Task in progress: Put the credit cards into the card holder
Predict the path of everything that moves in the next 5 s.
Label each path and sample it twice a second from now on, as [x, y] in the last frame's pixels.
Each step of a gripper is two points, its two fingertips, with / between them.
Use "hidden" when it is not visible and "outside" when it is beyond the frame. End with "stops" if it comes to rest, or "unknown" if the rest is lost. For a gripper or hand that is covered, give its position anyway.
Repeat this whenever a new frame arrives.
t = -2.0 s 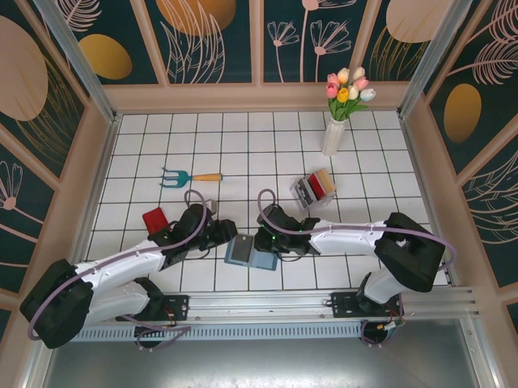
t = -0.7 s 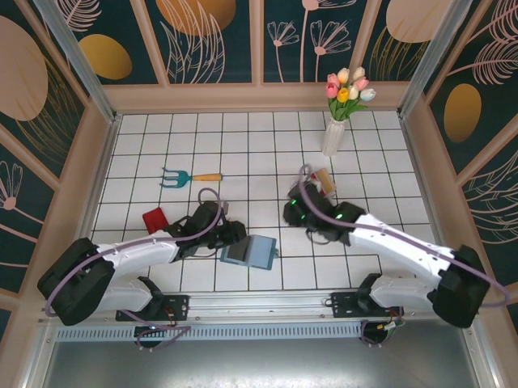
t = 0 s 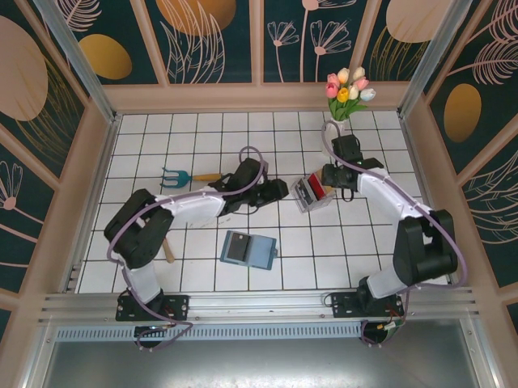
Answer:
clear plastic card box: [314, 190] [315, 190] [316, 189] [319, 188] [322, 187] stops
gold credit card: [325, 180] [325, 180] [327, 181] [330, 181] [334, 181] [333, 175] [289, 186] [283, 189] [266, 202] [242, 238] [243, 247]
black credit card: [304, 193] [305, 193] [307, 191] [309, 188] [312, 185] [314, 183] hidden hidden [314, 183] stops
robot's left gripper: [274, 196]/[286, 191] [287, 190]/[300, 184] [289, 194]/[302, 188] [289, 194]/[302, 188] [289, 194]/[302, 188] [278, 192]/[292, 186] [270, 188]/[278, 181] [272, 189]/[275, 185] [268, 191]/[268, 191] [236, 236]/[236, 236] [241, 240]/[241, 240]
robot's right gripper: [328, 177]/[342, 178] [325, 180]/[339, 181] [328, 177]/[340, 177] [332, 177]/[338, 177] [336, 175]/[337, 175] [330, 165]/[330, 165] [295, 184]/[296, 184] [288, 189]/[288, 189] [287, 196]/[290, 199] [286, 240]/[293, 244] [285, 242]/[289, 244]

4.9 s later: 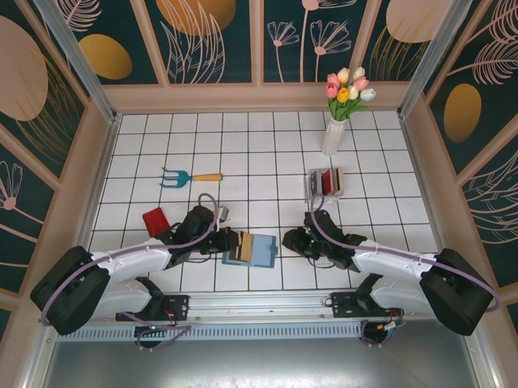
gold credit card: [243, 247] [245, 247] [248, 248] [253, 249] [258, 249] [264, 248] stops
robot's left gripper: [240, 240]/[240, 240] [240, 242]/[240, 242] [244, 243]/[244, 243] [247, 245]/[247, 244] [251, 245]/[253, 244] [259, 245]/[261, 243] [253, 243]/[261, 240] [245, 237]/[251, 236] [243, 239]/[247, 238] stops
robot's right gripper: [284, 241]/[290, 243] [283, 246]/[286, 247] [280, 246]/[282, 247] [280, 246]/[282, 246] [280, 246]/[281, 246] [280, 246]/[281, 246] [284, 241]/[288, 243] [261, 241]/[262, 241] [272, 245]/[273, 245] [300, 246]/[301, 247] [305, 241]/[309, 241]

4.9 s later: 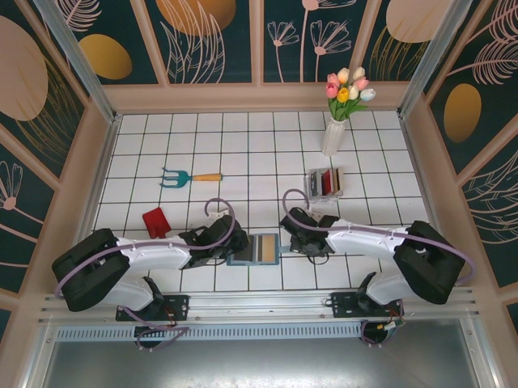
clear plastic card box: [324, 185] [324, 185] [324, 185] [323, 186] [327, 187] [331, 187] [336, 188] [337, 187] stops
robot's left gripper: [241, 239]/[245, 238] [243, 229]/[251, 227] [248, 203]/[262, 199] [256, 202]/[271, 197] [257, 202]/[272, 197] [258, 202]/[272, 198] [258, 202]/[273, 198] [246, 205]/[261, 200] [216, 233]/[233, 227] [217, 237]/[233, 231] [221, 242]/[234, 237]
robot's right gripper: [302, 244]/[305, 245] [314, 196]/[324, 198] [314, 176]/[325, 176] [314, 180]/[324, 179] [319, 180]/[329, 179] [321, 179]/[328, 179] [325, 175]/[328, 175] [307, 172]/[308, 172] [262, 233]/[262, 234] [279, 240]/[280, 240] [277, 239]/[278, 240]

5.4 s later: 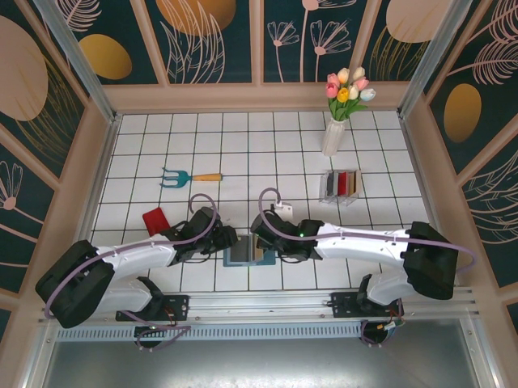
gold credit card: [258, 248] [247, 248] [243, 250] [242, 250] [240, 251] [239, 251] [241, 251] hidden hidden hidden hidden
black credit card: hidden hidden [270, 232] [262, 246] [255, 248] [248, 249] [244, 251] [239, 251] [238, 253] [238, 253] hidden
robot's right gripper: [268, 234]/[268, 234] [259, 234]/[259, 234] [274, 228]/[274, 228] [265, 242]/[266, 242] [258, 244]/[258, 244] [251, 245]/[251, 246] [247, 245]/[253, 247] [248, 250]/[249, 250] [245, 244]/[252, 245] [265, 250]/[281, 251] [273, 254]/[277, 254]

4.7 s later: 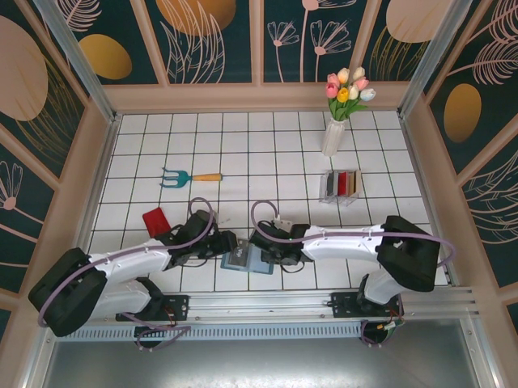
blue card holder wallet: [248, 255] [250, 254] [253, 253] [256, 252] [257, 251] stops
robot's left gripper: [223, 247]/[236, 243] [229, 246]/[235, 244] [240, 241]/[245, 240] [255, 249]/[260, 247] [257, 245]/[262, 243] [242, 239]/[254, 236] [239, 246]/[252, 245] [240, 246]/[254, 246] stops
robot's right gripper: [269, 253]/[279, 254] [274, 254]/[276, 254] [272, 252]/[273, 252] [278, 249]/[280, 249] [270, 244]/[275, 246] [266, 233]/[277, 238] [283, 244]/[288, 246] [277, 248]/[279, 249] [267, 247]/[268, 248] [268, 247]/[270, 248] [272, 248]/[273, 249]

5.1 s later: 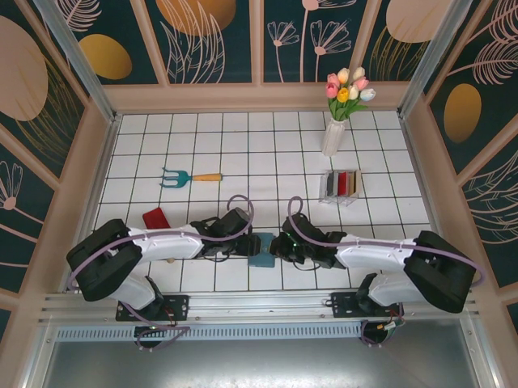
robot's left gripper: [243, 246]/[257, 248] [248, 246]/[260, 247] [252, 246]/[257, 246] stops

